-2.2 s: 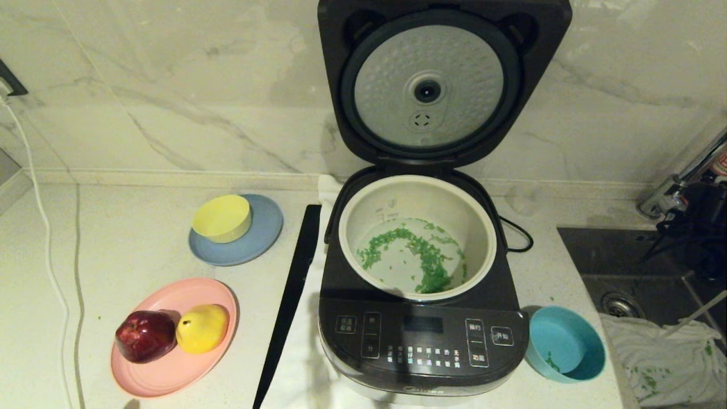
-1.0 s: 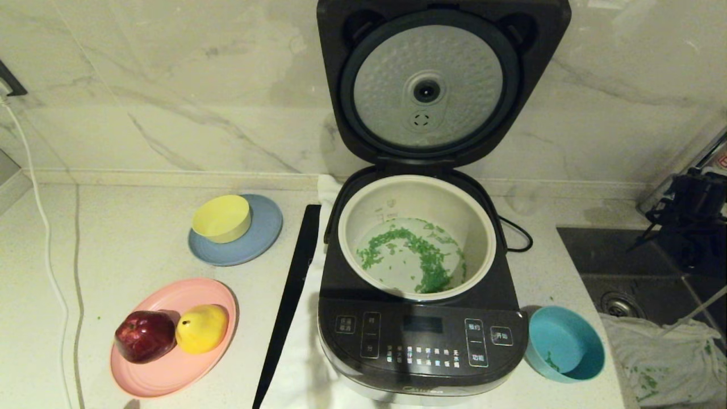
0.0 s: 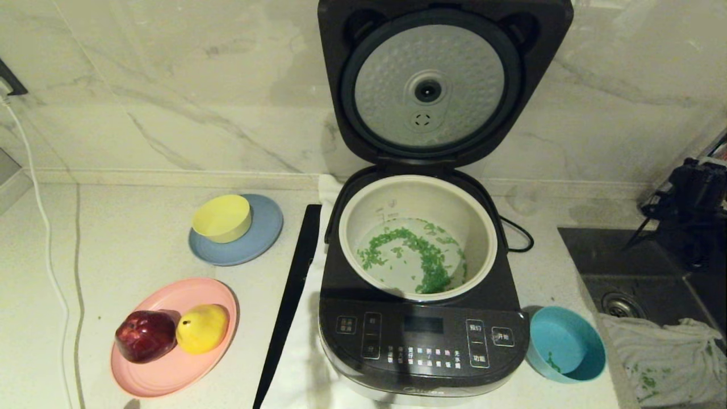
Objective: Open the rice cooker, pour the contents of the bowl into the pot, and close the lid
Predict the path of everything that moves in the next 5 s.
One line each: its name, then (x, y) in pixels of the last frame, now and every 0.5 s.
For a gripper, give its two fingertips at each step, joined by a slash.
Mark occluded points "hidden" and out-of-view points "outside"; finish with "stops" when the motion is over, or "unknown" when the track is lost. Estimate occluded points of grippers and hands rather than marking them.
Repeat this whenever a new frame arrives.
black rice cooker lid: (435, 75) (435, 75) (435, 75) (435, 75) (435, 75) (435, 75) (435, 78) (436, 89) (436, 100) (434, 134) (429, 209)
robot's right gripper: (682, 203)/(683, 203) (671, 167)/(672, 167) (624, 107)/(625, 107) (570, 85)/(571, 86) (553, 65)/(553, 65) (521, 63)/(521, 63) (503, 67)/(503, 68) (505, 77)/(505, 77) (527, 79)/(527, 80) (533, 121)/(533, 122) (517, 214)/(517, 215)

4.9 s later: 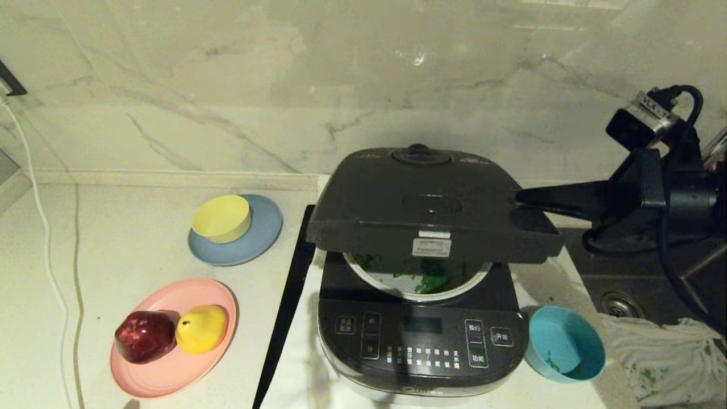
black rice cooker lid: (429, 207) (425, 220) (420, 233) stops
robot's right gripper: (519, 200)/(519, 201) (503, 275)/(503, 275) (489, 288)/(490, 289) (495, 275)/(495, 275) (531, 247)/(531, 247) (539, 314)/(540, 314) (530, 349)/(531, 349) (527, 354)/(528, 354) (516, 348)/(517, 348) (515, 339)/(515, 339) (511, 337)/(511, 337)

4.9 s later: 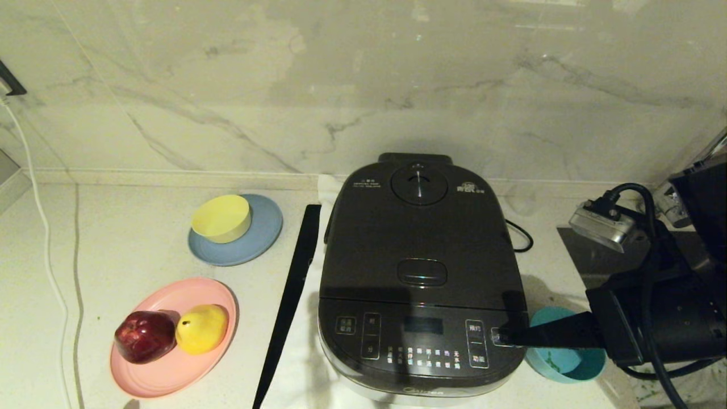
robot's right gripper: (513, 339)/(513, 339) (507, 337)/(508, 338) (499, 338)/(500, 338) (495, 342)/(496, 342) (493, 344)/(494, 344) (494, 349)/(495, 349) (511, 303)/(512, 304) (556, 257)/(557, 257) (631, 225)/(632, 225) outside outside

